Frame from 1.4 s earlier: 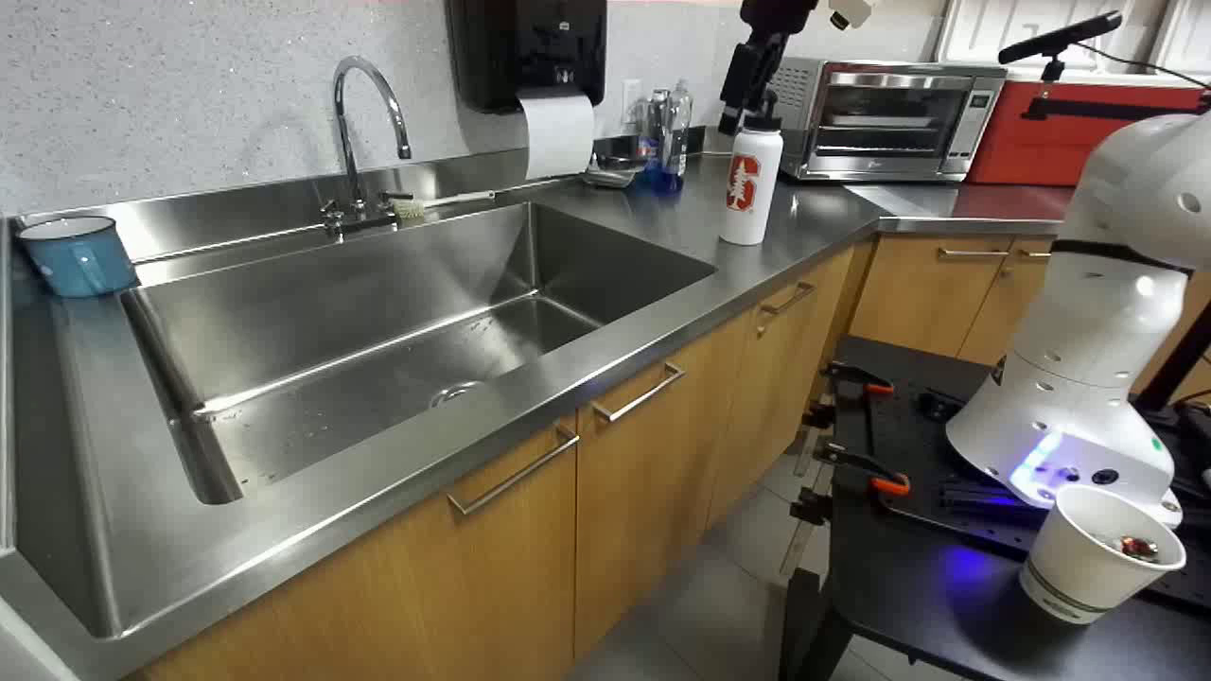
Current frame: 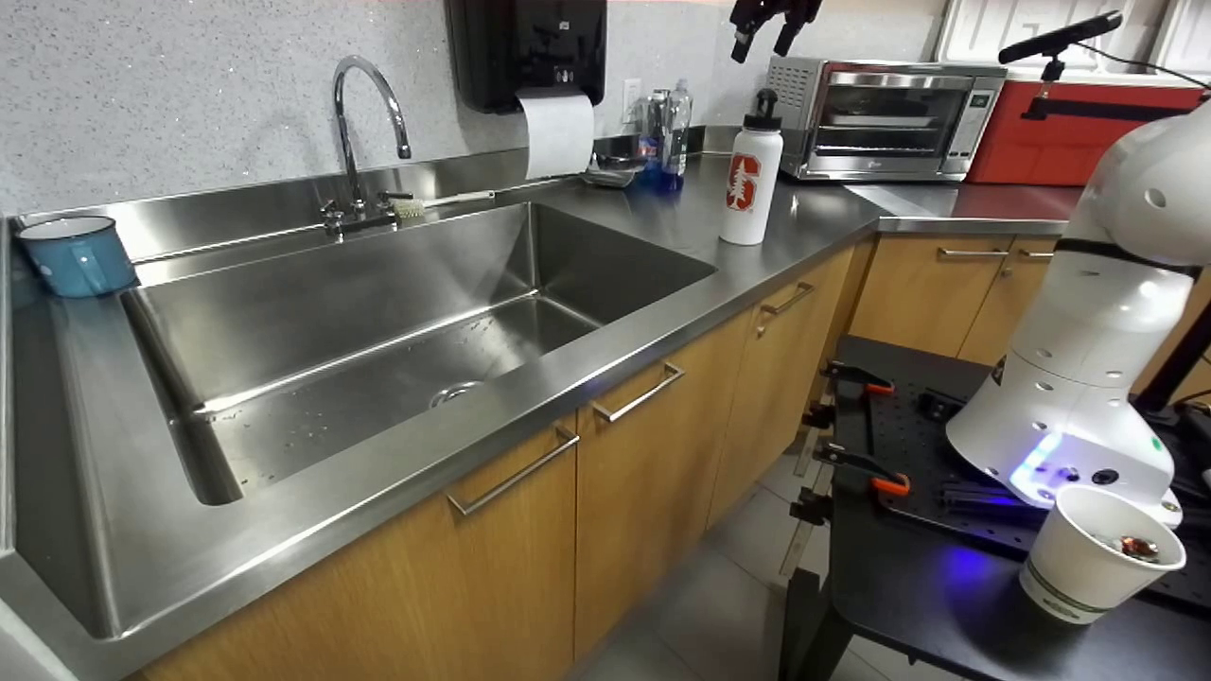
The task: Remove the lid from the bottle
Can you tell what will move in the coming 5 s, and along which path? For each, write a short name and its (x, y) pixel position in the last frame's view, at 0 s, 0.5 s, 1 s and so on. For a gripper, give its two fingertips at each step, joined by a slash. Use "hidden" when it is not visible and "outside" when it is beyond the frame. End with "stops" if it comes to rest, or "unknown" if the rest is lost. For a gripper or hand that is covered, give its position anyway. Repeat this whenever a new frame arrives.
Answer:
black bottle lid: (763, 110) (763, 110) (763, 110) (763, 110) (763, 110) (763, 110) (764, 108) (764, 104) (771, 81) (799, 71) (805, 99)
gripper: (775, 55)/(737, 61) (809, 33)/(764, 32) (815, 65)/(767, 60) (801, 79)/(753, 69) (794, 88)/(747, 79) (786, 99)/(744, 93) (774, 103)/(759, 101) (771, 98)/(761, 97) (778, 75)/(768, 74) (811, 54)/(800, 53) (821, 84)/(811, 83)

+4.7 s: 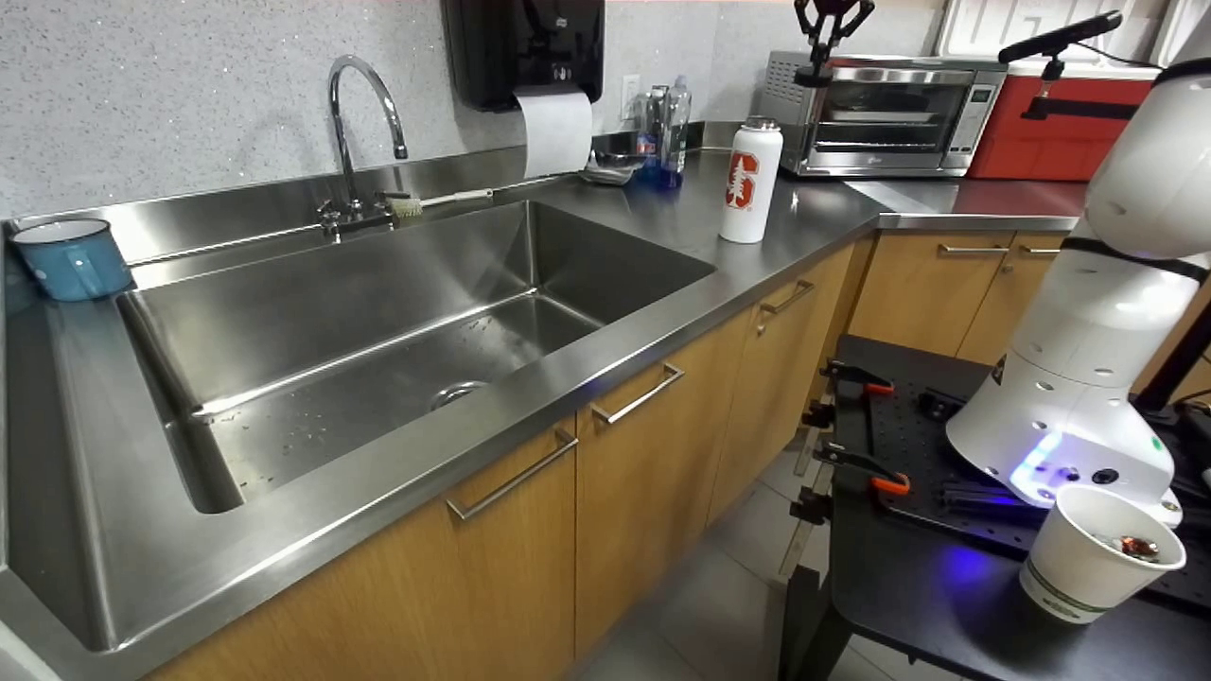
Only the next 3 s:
black bottle lid: (814, 68) (798, 126) (791, 161) (788, 183) (785, 206) stops
gripper: (823, 62)/(812, 61) (810, 110)/(801, 109) (799, 158)/(791, 157) (799, 186)/(791, 185) (796, 202)/(787, 202) (806, 184)/(779, 183) (834, 119)/(795, 112)

